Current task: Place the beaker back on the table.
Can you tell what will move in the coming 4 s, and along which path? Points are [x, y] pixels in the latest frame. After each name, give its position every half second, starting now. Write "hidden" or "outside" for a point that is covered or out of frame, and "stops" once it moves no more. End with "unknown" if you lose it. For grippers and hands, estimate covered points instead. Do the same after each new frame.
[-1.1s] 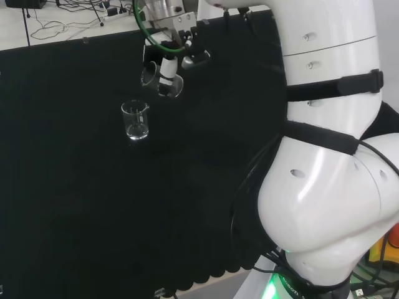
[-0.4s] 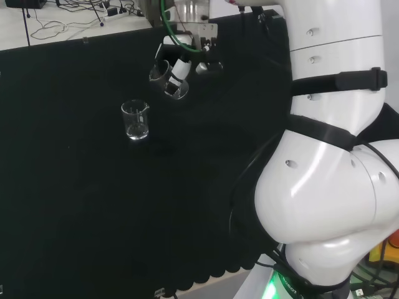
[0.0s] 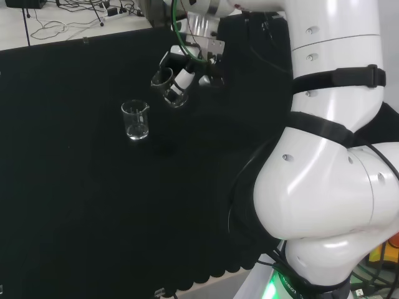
clear glass beaker: [170, 88] [171, 95] [174, 98] [173, 102] [174, 104] [176, 105] [177, 105] stops
robot's hand: [164, 90] [165, 96] [169, 99] [168, 102] [168, 104] [171, 108] [172, 107] [173, 103] [174, 94]

